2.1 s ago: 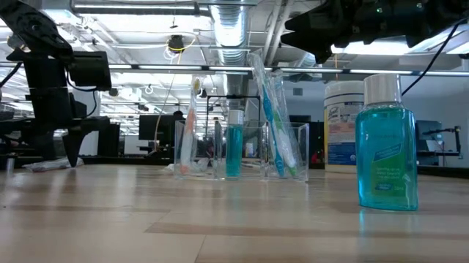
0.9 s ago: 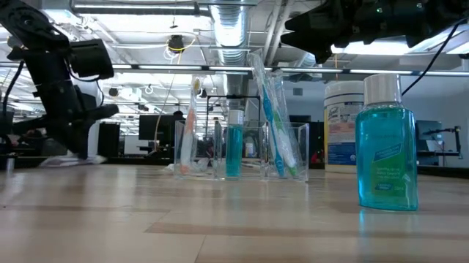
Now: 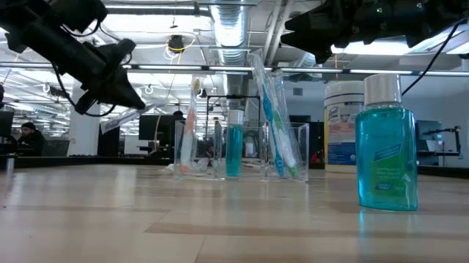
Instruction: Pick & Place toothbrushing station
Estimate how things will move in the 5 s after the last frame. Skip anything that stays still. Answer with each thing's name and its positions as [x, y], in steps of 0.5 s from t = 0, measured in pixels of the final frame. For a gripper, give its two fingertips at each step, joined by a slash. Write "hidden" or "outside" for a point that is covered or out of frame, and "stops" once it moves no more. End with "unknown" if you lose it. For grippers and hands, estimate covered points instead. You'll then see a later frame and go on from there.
purple toothbrush in clear wrapper: [132, 115] [147, 100] [162, 84] [176, 76] [190, 70] [206, 72] [219, 81] [220, 82] [220, 84] [219, 96] [217, 116]
robot's left gripper: [143, 106]/[144, 106] [149, 85]/[149, 85] [164, 73]/[164, 73] [182, 63]/[182, 63] [190, 57]/[190, 56] [213, 60]/[213, 60] [222, 70]/[222, 70] [222, 71]/[222, 71] [222, 74]/[222, 73] [222, 82]/[223, 82] [220, 86]/[225, 82]

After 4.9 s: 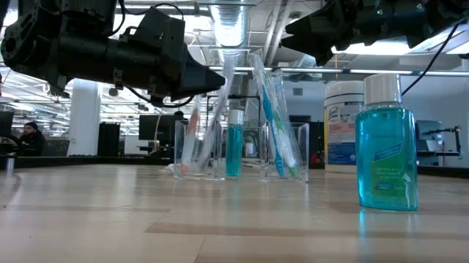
purple toothbrush in clear wrapper: [217, 114] [218, 122] stops
robot's left gripper: [221, 86]/[224, 83] [220, 78]/[224, 73] [194, 61]/[197, 55] [169, 95]/[174, 90] [167, 131]/[173, 127] [161, 153]/[167, 148] [161, 154]/[167, 149] [162, 154]/[168, 149] [165, 165]/[171, 160] [175, 165]/[181, 161] [179, 167]/[183, 164]

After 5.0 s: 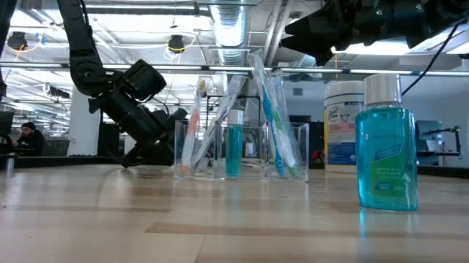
red toothbrush in clear wrapper: [186, 167] [184, 167] [172, 152] [171, 110] [172, 67] [172, 41] [180, 23] [196, 13] [208, 12] [206, 13] [204, 13]
robot's left gripper: [179, 167]/[183, 164] [182, 165]/[182, 165] [183, 140]/[183, 140] [185, 91]/[185, 91] [182, 48]/[182, 47] [179, 11]/[179, 11] [185, 22]/[185, 22] [208, 7]/[208, 7] [226, 4]/[226, 4] stops
robot's right gripper: [284, 32]/[281, 43] [284, 35]/[280, 46] [284, 34]/[280, 45] [284, 34]/[280, 45] [284, 32]/[280, 43] [281, 19]/[277, 30] [283, 1]/[278, 4] outside [251, 0]/outside [225, 20]/[222, 7] [218, 17]/outside

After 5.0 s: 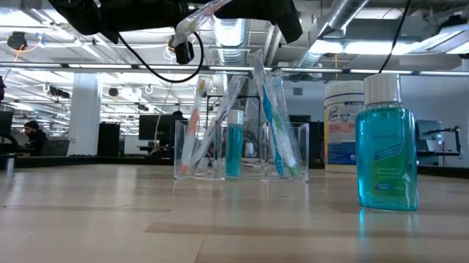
red toothbrush in clear wrapper: [204, 13] [201, 13] [198, 13] [194, 11] [190, 9] [187, 4] [236, 2] [256, 2] [278, 2] [297, 3] [299, 18]
robot's left gripper: [225, 3]/[225, 3] [224, 2]/[224, 2] [224, 2]/[224, 2] [224, 2]/[224, 2] [224, 2]/[224, 2] [224, 4]/[224, 4] outside outside outside outside outside
robot's right gripper: [218, 17]/outside [204, 37]/[197, 13] [194, 31]/[187, 6] [193, 26]/[188, 11] [191, 20]/[190, 17] [193, 16]/[193, 15] outside outside outside outside [292, 2]/[292, 2]

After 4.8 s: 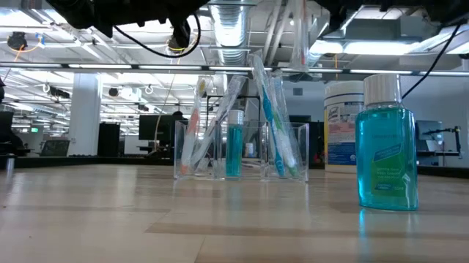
red toothbrush in clear wrapper: [300, 9] [298, 31] [290, 56] [287, 75] [282, 92] [280, 104] [280, 109] [281, 114] stops
robot's right gripper: outside [289, 14]/[289, 15] [279, 35]/[279, 36] [274, 53]/[274, 53] [271, 65]/[271, 65] [264, 94]/[264, 95] [264, 102]/[264, 104] [264, 96]/[264, 100] [264, 91]/[263, 100] [264, 90]/[263, 99] [279, 79]/[277, 88]

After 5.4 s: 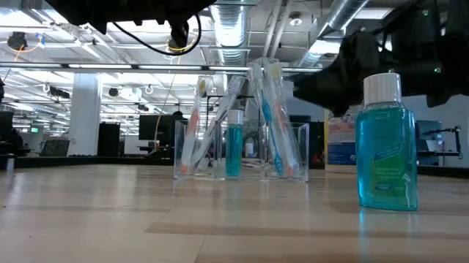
pale toothbrush in clear wrapper: [229, 164] [229, 164] [229, 164] [229, 164] [229, 164] [229, 164] [229, 164] [229, 164] [229, 164] [216, 165] [200, 165]
robot's left gripper: outside outside [215, 2]/[215, 2] [215, 9]/[215, 9] stops
robot's right gripper: [292, 84]/[291, 93] [291, 104]/[293, 111] [276, 110]/[279, 114] [281, 116]/[284, 121] [276, 111]/[278, 116] [261, 128]/[263, 134] [255, 140]/[257, 147] [252, 142]/[254, 148] [247, 157]/[250, 162] [240, 159]/[244, 164] [244, 167]/[246, 168]

